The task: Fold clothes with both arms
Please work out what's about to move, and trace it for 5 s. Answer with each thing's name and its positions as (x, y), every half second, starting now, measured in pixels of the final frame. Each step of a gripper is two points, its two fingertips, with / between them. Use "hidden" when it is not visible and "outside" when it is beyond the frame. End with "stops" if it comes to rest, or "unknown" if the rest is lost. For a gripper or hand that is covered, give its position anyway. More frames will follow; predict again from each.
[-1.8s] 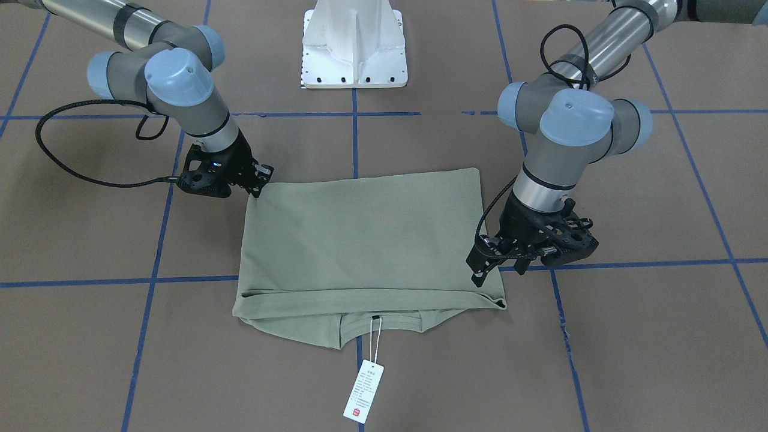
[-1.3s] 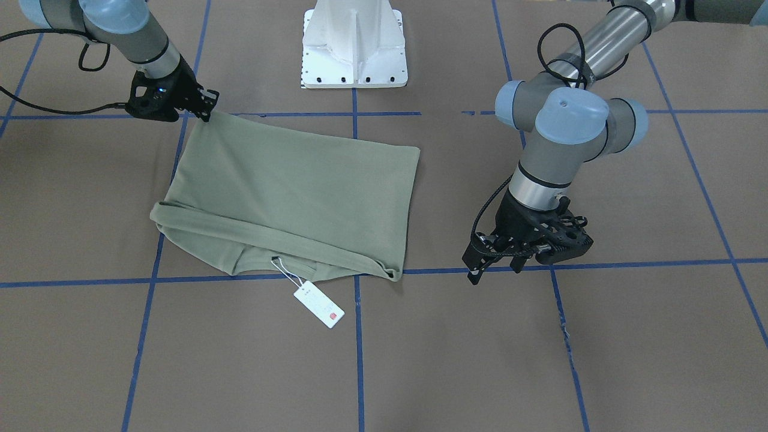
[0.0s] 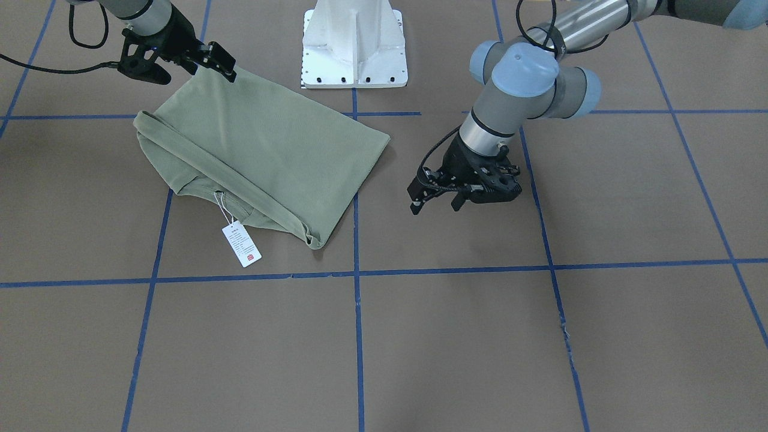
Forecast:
olive green shirt with white tag: (259, 154) (259, 154) (259, 154) (259, 154) (269, 162) (293, 189) (323, 220) (338, 240) (341, 248) (343, 255) (343, 256)
robot's left gripper: (452, 211)/(414, 214) (393, 142)/(361, 148) (385, 131)/(356, 137) (382, 136)/(360, 140) (380, 153)/(378, 153) (414, 196)/(411, 197) (433, 263)/(430, 264) (416, 334)/(412, 335) (439, 351)/(411, 356) (480, 331)/(435, 332) (483, 269)/(437, 263)
robot's right gripper: (232, 78)/(197, 71) (217, 109)/(180, 105) (213, 120)/(177, 116) (213, 121)/(176, 116) (212, 122)/(175, 117) (211, 122)/(174, 118) (214, 123)/(177, 119) (218, 124)/(181, 120) (229, 127)/(192, 124) (249, 151)/(209, 149) (272, 195)/(228, 194)

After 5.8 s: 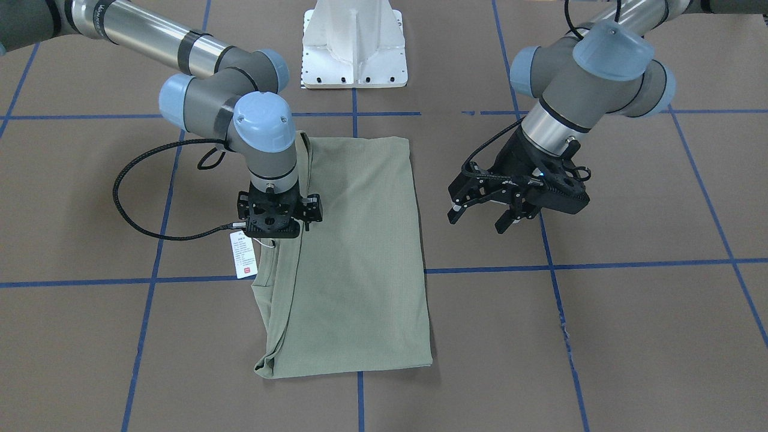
robot's left gripper: (495, 232)/(451, 222) (494, 232)/(451, 222) (493, 232)/(450, 222) (493, 232)/(449, 222) (492, 232)/(448, 222) (491, 231)/(447, 221) (488, 231)/(444, 220) (485, 230)/(441, 219) (483, 229)/(439, 218) stops
robot's right gripper: (304, 229)/(261, 228) (309, 221)/(266, 220) (309, 217)/(267, 217) (306, 217)/(264, 217) (301, 218)/(259, 219) (290, 220)/(248, 220) (279, 216)/(236, 216) (264, 220)/(220, 220) (242, 226)/(196, 228) (258, 219)/(212, 224) (290, 196)/(246, 200)

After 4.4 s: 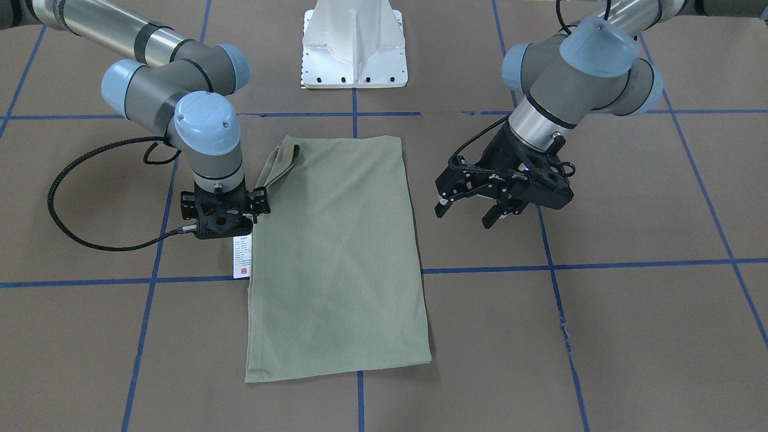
robot's left gripper: (482, 227)/(438, 216) (482, 224)/(438, 212) (484, 224)/(440, 213) (484, 225)/(441, 215) (484, 226)/(441, 215) (481, 224)/(438, 213) (473, 220)/(430, 209) (462, 213)/(420, 203) (419, 166)/(385, 166) (406, 145)/(376, 152) (403, 142)/(376, 150)
robot's right gripper: (251, 221)/(205, 225) (282, 203)/(237, 207) (306, 176)/(265, 178) (306, 158)/(266, 160) (300, 148)/(260, 149) (292, 152)/(252, 153) (257, 152)/(216, 151) (253, 140)/(211, 140) (270, 128)/(227, 132) stops

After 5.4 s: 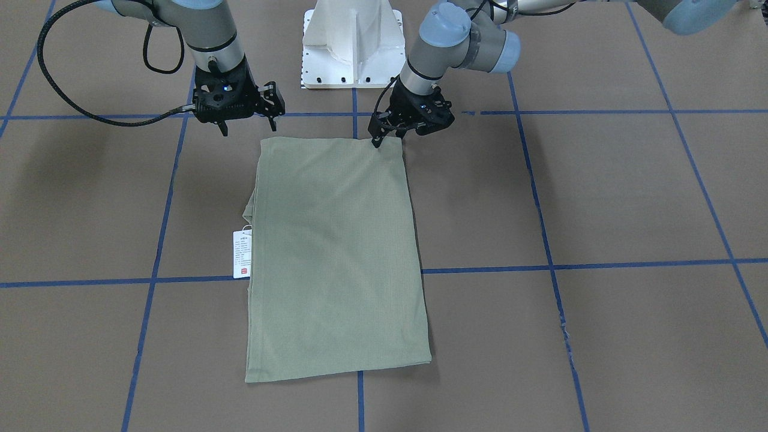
robot's left gripper: (398, 138)/(373, 146) (396, 144)/(377, 150) (402, 144)/(376, 152) (404, 145)/(376, 153) (397, 148)/(378, 154) (389, 151)/(385, 152) (385, 138)/(382, 139) (384, 128)/(380, 129) stops
robot's right gripper: (272, 130)/(228, 134) (272, 130)/(227, 135) (271, 130)/(227, 135) (271, 131)/(226, 135) (270, 131)/(226, 135) (271, 130)/(227, 135) (282, 125)/(239, 126) (299, 120)/(261, 115) (297, 130)/(262, 121) (299, 138)/(265, 128) (297, 139)/(264, 130)

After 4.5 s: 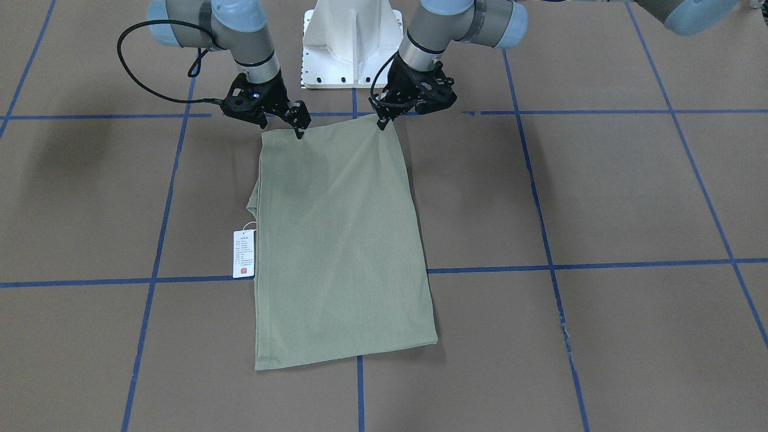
olive green shirt with white tag: (340, 245) (340, 245) (340, 245) (340, 244) (340, 243) (342, 237) (347, 207) (352, 188) (353, 207) (355, 223) (355, 231)
robot's left gripper: (383, 128)/(379, 129) (382, 127)/(379, 128) (382, 127)/(379, 128) (382, 127)/(379, 128) (382, 127)/(379, 128) (384, 122)/(380, 123) (391, 90)/(387, 91) (394, 74)/(391, 74) (404, 120)/(400, 121) (412, 164)/(408, 165) (418, 206)/(414, 208)
robot's right gripper: (299, 138)/(265, 129) (297, 139)/(264, 130) (295, 140)/(262, 130) (290, 140)/(271, 134) (285, 138)/(284, 138) (291, 131)/(290, 131) (287, 101)/(285, 101) (289, 84)/(288, 84) (300, 123)/(299, 123) (288, 177)/(286, 177) (294, 217)/(293, 217)

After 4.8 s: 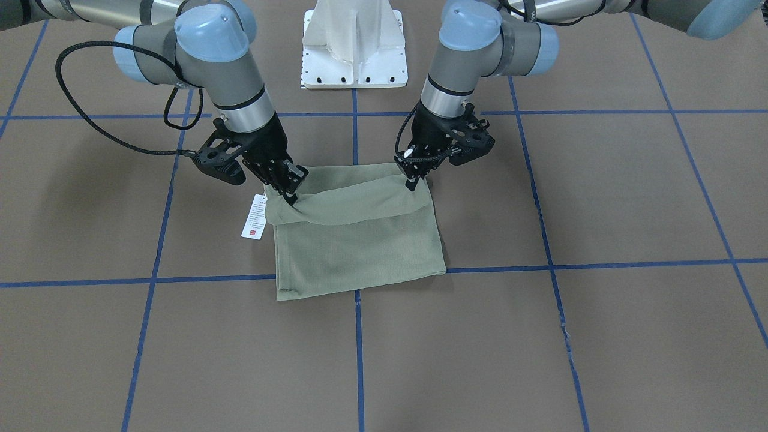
robot's left gripper: (413, 189)/(410, 191) (431, 230)/(415, 237) (477, 253)/(439, 268) (548, 262)/(506, 271) (606, 258)/(559, 262) (630, 254)/(583, 259) (632, 253)/(585, 258) (637, 246)/(589, 246) (707, 222)/(655, 215) outside/(763, 181) outside
robot's right gripper: (291, 202)/(290, 202) (300, 239)/(295, 237) (307, 254)/(280, 240) (340, 216)/(300, 210) (366, 215)/(324, 215) (376, 248)/(334, 248) (375, 297)/(331, 299) (356, 305)/(308, 308) (183, 284)/(128, 291) outside outside

